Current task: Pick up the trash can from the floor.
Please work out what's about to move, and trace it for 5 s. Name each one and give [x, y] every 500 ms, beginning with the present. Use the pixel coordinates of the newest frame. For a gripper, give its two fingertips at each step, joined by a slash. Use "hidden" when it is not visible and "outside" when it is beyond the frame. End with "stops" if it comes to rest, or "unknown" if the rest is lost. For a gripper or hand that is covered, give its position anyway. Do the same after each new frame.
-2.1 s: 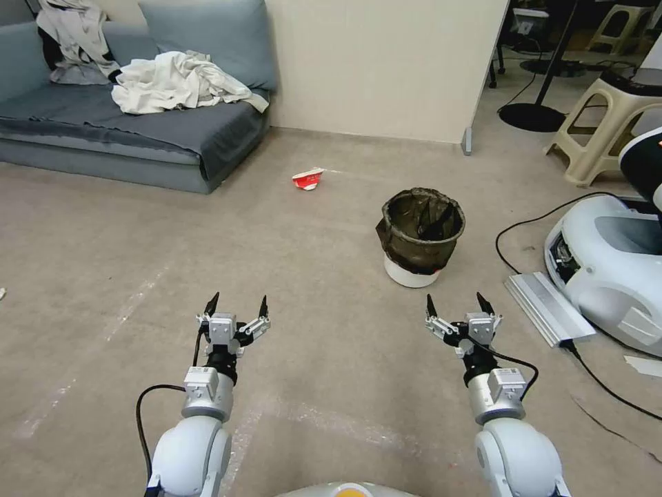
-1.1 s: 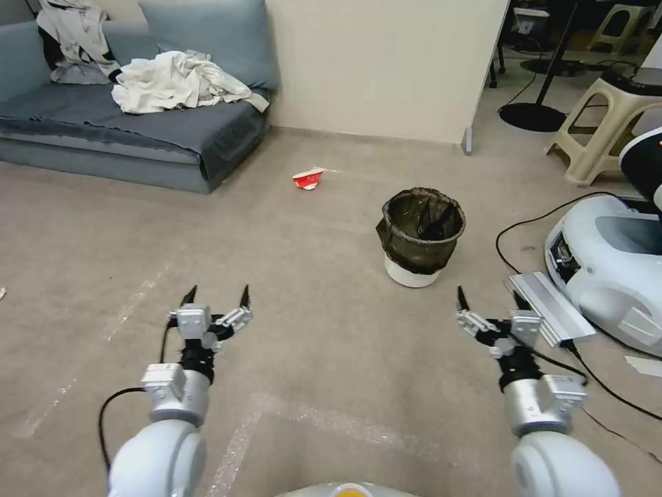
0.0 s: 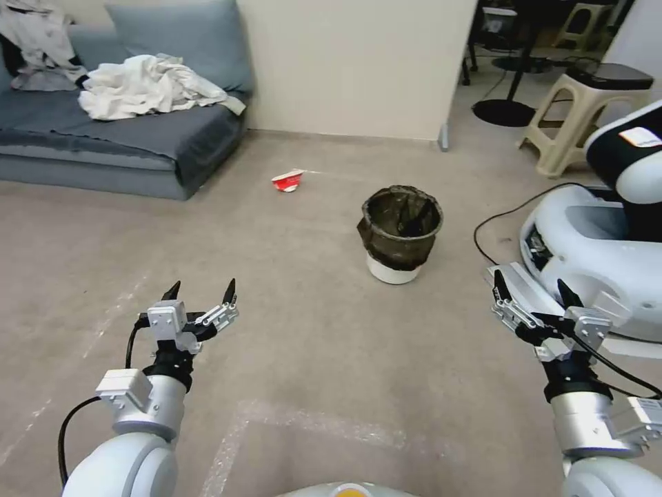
white trash can with dark liner: [399, 234] [348, 230] [326, 230] [325, 237] [325, 262] [326, 287] [325, 305] stops
robot's left gripper: [181, 283]/[235, 279] [181, 283]/[236, 279] [180, 284]/[234, 280] [179, 284]/[233, 279] [180, 285]/[234, 280] [180, 285]/[234, 280] [181, 284]/[234, 280] [189, 276]/[241, 273] [260, 286]/[302, 292] [276, 281]/[315, 285] [267, 282]/[307, 285]

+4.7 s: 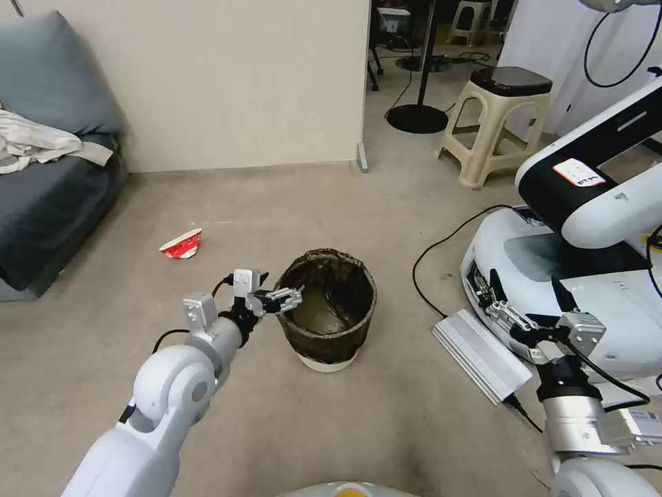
white trash can with dark liner: [325, 309] [325, 309] [325, 309] [325, 309] [325, 309] [324, 309] [319, 308] [318, 311] [320, 310] [313, 308] [301, 298]
robot's left gripper: [269, 274]/[309, 277] [267, 288]/[307, 291] [261, 287]/[301, 290] [266, 289]/[305, 292] [264, 290]/[302, 293] [265, 295]/[303, 298] [264, 297]/[301, 301] [270, 298]/[296, 300] [276, 296]/[282, 296] [275, 293]/[277, 293] [262, 280]/[262, 280]
robot's right gripper: [557, 273]/[496, 266] [555, 275]/[495, 268] [554, 275]/[494, 268] [553, 275]/[493, 269] [551, 275]/[492, 270] [553, 276]/[494, 271] [552, 276]/[493, 271] [552, 276]/[493, 270] [550, 276]/[492, 270] [547, 277]/[490, 271] [542, 276]/[484, 271]

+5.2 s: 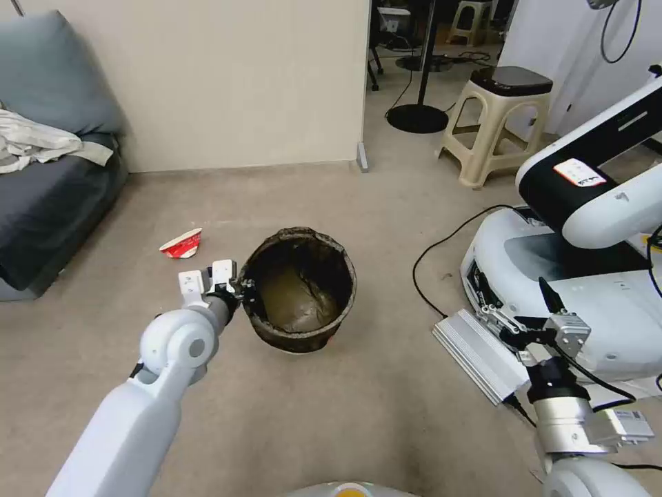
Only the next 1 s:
robot's left gripper: [255, 277]/[256, 277] [240, 273]/[241, 272] [240, 272]/[241, 272]

